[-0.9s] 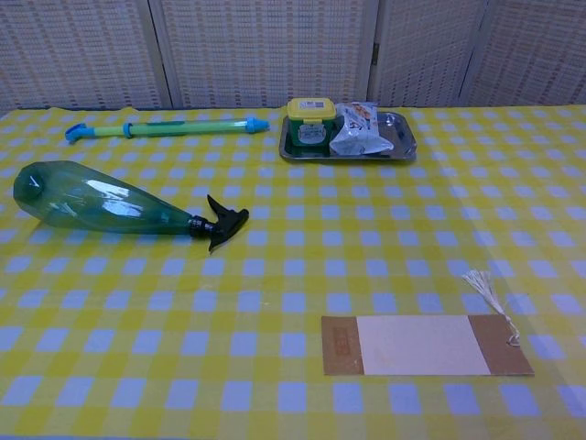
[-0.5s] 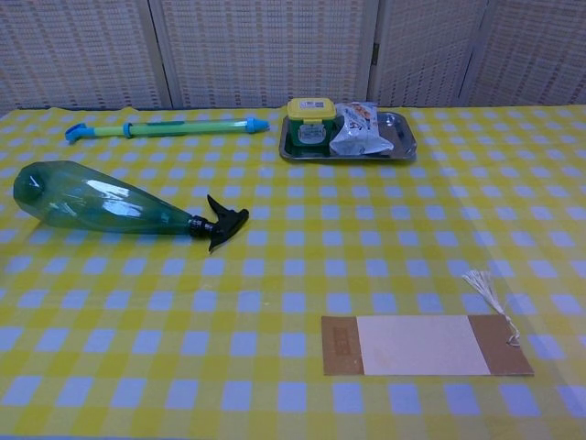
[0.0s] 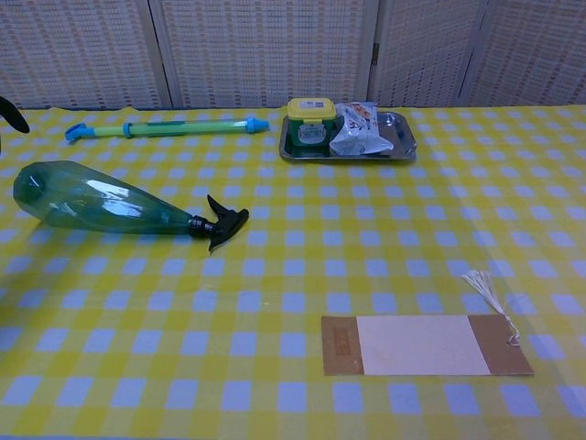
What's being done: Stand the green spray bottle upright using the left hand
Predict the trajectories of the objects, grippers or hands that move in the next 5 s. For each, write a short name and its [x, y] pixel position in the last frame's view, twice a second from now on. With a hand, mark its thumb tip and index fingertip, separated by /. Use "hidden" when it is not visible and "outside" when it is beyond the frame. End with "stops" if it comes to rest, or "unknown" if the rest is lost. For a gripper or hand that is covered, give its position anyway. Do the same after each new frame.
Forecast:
green spray bottle: [117, 205] [117, 205] [117, 205] [116, 204] [112, 206] [106, 209] [103, 173] [100, 104] [90, 106] [73, 125] [76, 142]
left robot hand: [0, 181]/[26, 130] [92, 193]/[124, 147] [135, 217]/[169, 175] [158, 229]/[191, 190] [163, 237]/[192, 201] [165, 239]/[184, 211] [165, 192]/[174, 163] [151, 80]/[134, 54] [96, 32]/[70, 17] [71, 57]/[45, 52] [76, 86]/[49, 77]

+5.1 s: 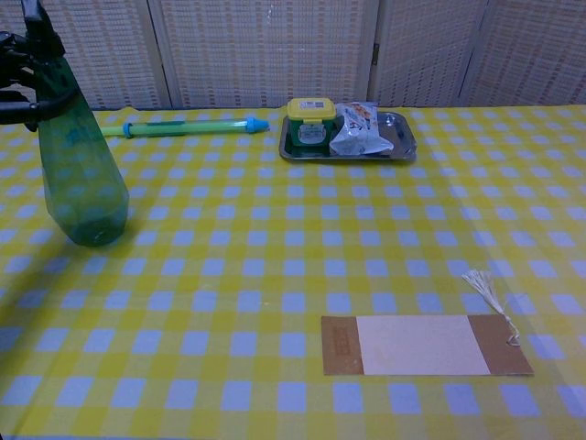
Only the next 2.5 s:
left robot hand: [78, 91]/[51, 81] [82, 96]/[53, 86] [84, 106]/[53, 81] [77, 110]/[43, 66] [42, 101]/[13, 60] outside

